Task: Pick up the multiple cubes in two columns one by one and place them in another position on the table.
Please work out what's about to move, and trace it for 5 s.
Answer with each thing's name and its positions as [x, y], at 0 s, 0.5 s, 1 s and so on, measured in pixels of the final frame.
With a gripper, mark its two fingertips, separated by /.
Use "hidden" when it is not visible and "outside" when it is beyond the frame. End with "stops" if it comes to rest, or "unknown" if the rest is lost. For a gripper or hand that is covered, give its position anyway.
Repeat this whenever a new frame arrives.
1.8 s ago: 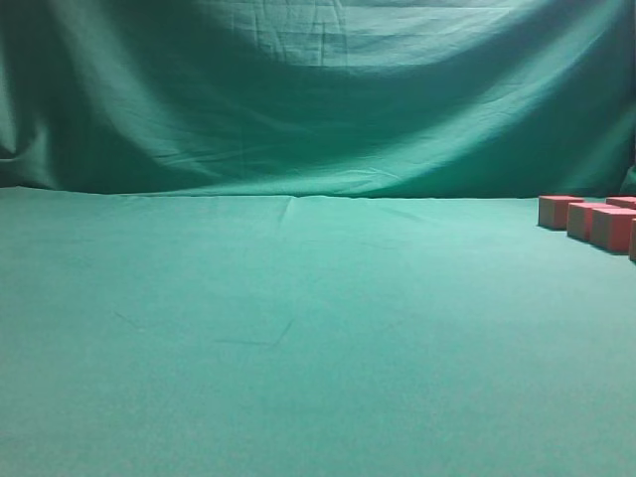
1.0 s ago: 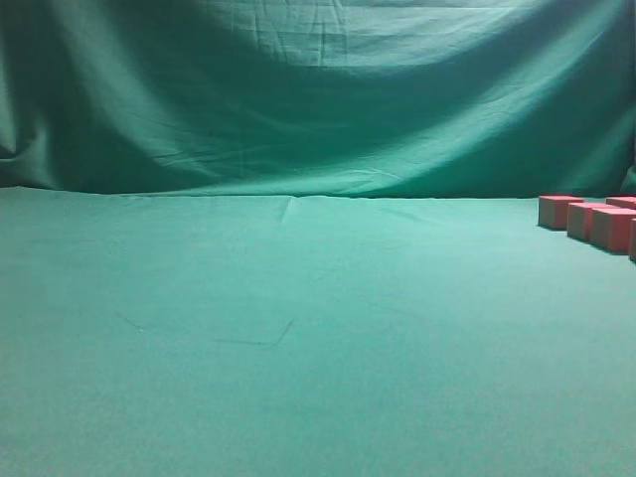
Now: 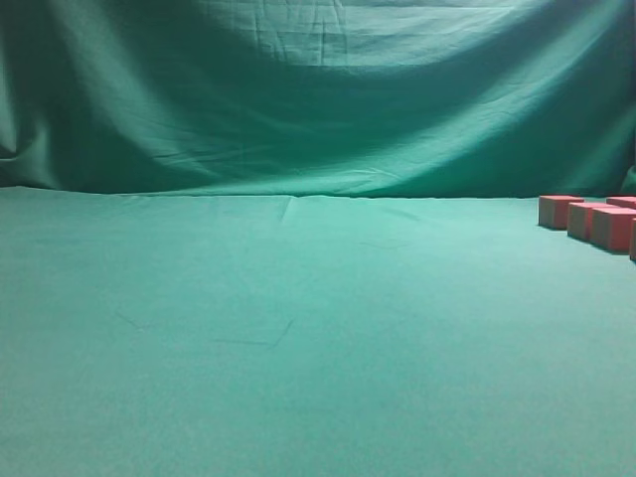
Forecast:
pink cube: hidden hidden hidden hidden hidden hidden hidden hidden hidden [414, 174] [400, 196]
black robot gripper: outside outside outside outside outside outside outside outside outside [395, 192]/[427, 185] [381, 213]/[414, 206]

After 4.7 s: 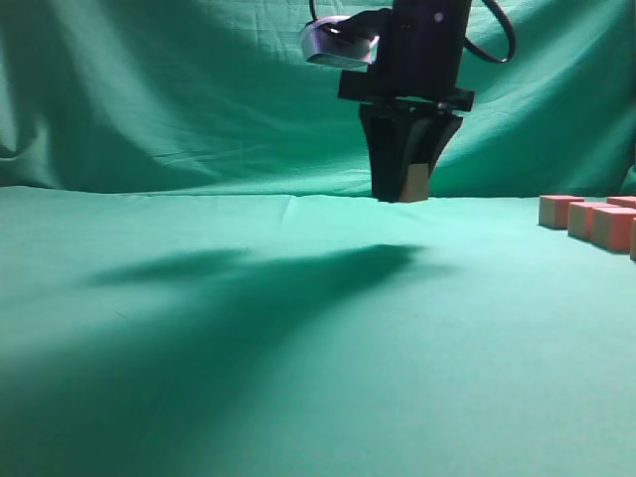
pink cube: [404, 183] [397, 203] [389, 223] [388, 228] stops
black robot gripper: [386, 201]/[418, 194] [379, 220]/[411, 213] [372, 240]/[403, 233] outside outside outside outside outside outside outside outside

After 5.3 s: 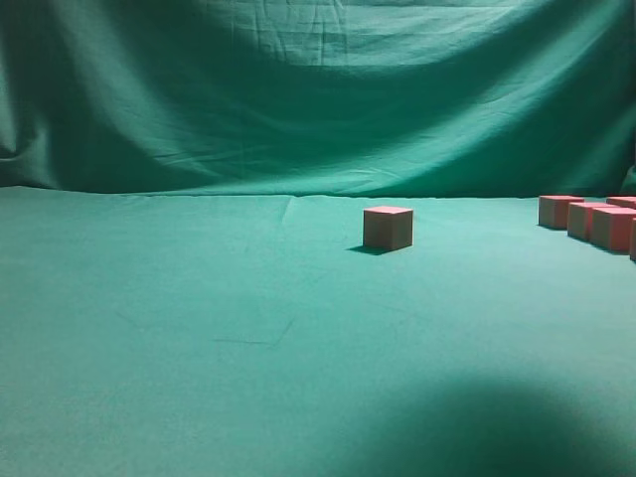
pink cube: hidden hidden [319, 191] [328, 204] [331, 219] stops
black robot gripper: outside outside [308, 210]/[325, 203] [320, 222]/[334, 216] [327, 236]/[337, 230] [325, 241]/[336, 234] [324, 241]/[336, 234] [324, 241]/[336, 234] [322, 240]/[338, 230] [319, 238]/[340, 226] outside

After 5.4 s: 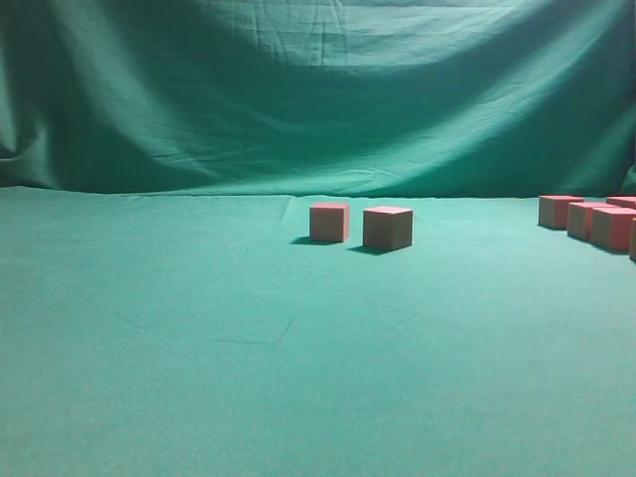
pink cube: [634, 241] [634, 241] [634, 241] [634, 241] [634, 241] [616, 176] [452, 159] [282, 144] [252, 170] [266, 200] [269, 215]
black robot gripper: outside outside outside outside [626, 253]/[634, 248] [594, 188]/[634, 182] [427, 170]/[473, 165] [256, 154]/[303, 151] [229, 181]/[274, 175] [245, 212]/[289, 204] [249, 227]/[293, 219]

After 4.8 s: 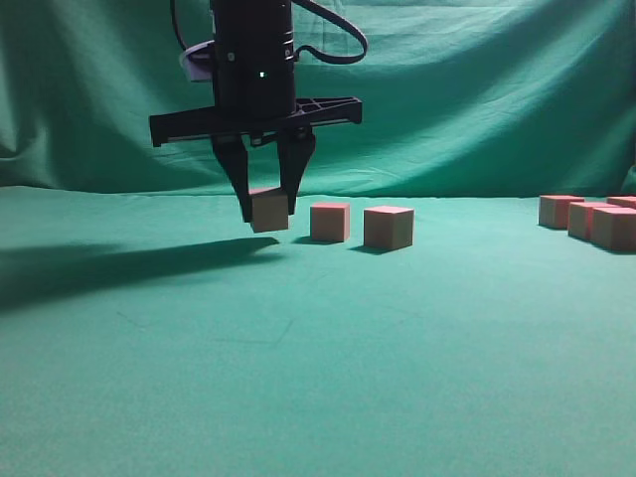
pink cube: [268, 210] [270, 220] stops
black robot gripper: [247, 222]/[291, 214] [250, 233]/[294, 224] [240, 233]/[301, 221] [234, 167]/[292, 156] outside outside outside outside outside outside outside

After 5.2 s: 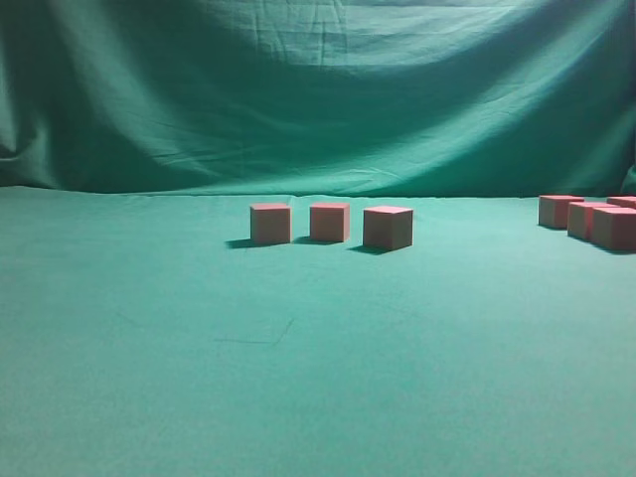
pink cube: hidden hidden hidden [344, 60] [244, 150] [229, 206] [228, 219] [225, 222] [227, 230] stops
black robot gripper: outside outside outside [247, 103]/[307, 101] [215, 158]/[270, 158] [202, 215]/[254, 215] [202, 228]/[254, 228] [198, 232]/[252, 231] [198, 243]/[257, 241] [184, 200]/[259, 196] [160, 120]/[259, 115]

